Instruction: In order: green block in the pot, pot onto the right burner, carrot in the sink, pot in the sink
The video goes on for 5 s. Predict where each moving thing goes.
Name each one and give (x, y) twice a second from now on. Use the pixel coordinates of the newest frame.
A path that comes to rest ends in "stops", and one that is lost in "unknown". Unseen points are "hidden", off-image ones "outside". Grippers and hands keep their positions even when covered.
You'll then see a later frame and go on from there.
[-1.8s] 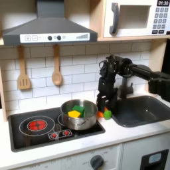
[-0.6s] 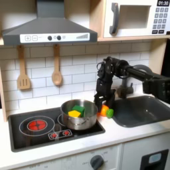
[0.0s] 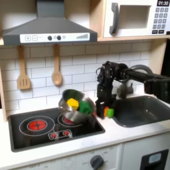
toy carrot: (105, 112) (102, 112) (101, 110) (109, 103) (118, 97) (129, 98) (127, 112) (127, 120) (129, 121) stops
steel pot: (77, 107) (76, 106) (70, 109) (69, 110) stops
green block: (85, 107) (85, 108) (80, 106) (75, 107) (71, 107) stops
yellow block: (73, 104) (77, 109) (73, 110) (71, 110) (69, 110) stops
gripper: (105, 113) (104, 114) (105, 112) (110, 105) (121, 100) (132, 100) (132, 105) (131, 105) (120, 102) (107, 102) (100, 97)

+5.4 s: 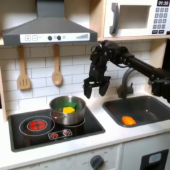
steel pot: (68, 110) (68, 110) (68, 110) (68, 110) (68, 110) (70, 111) (77, 114) (82, 113) (90, 111) (96, 111) (102, 111)
green block: (71, 107) (71, 107) (71, 107) (71, 107) (71, 107) (72, 108) (77, 110) (82, 109) (90, 108) (96, 108) (102, 107)
yellow block: (69, 110) (69, 110) (69, 110) (69, 110) (69, 110) (72, 112) (81, 114) (87, 113) (95, 112) (101, 112) (107, 111)
gripper: (95, 94) (90, 97) (84, 99) (84, 103) (85, 105) (87, 108) (93, 108) (98, 106) (106, 104) (113, 104) (118, 104)

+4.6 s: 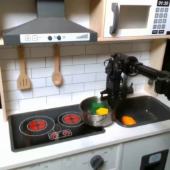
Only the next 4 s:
toy carrot: (130, 121) (130, 121) (130, 121) (130, 121) (130, 121) hidden hidden (143, 122) (143, 122)
steel pot: (97, 111) (103, 111) (110, 108) (116, 106) (121, 106) (128, 108) (131, 112) (130, 113) (129, 114)
green block: (98, 108) (103, 107) (111, 105) (117, 103) (123, 103) (125, 106) (123, 111) (122, 113) (122, 113)
yellow block: (102, 112) (108, 111) (115, 109) (121, 107) (126, 107) (128, 109) (125, 113) (123, 114) (123, 114)
gripper: (114, 105) (120, 103) (127, 101) (133, 100) (139, 101) (147, 103) (147, 102) (144, 102) (138, 100)

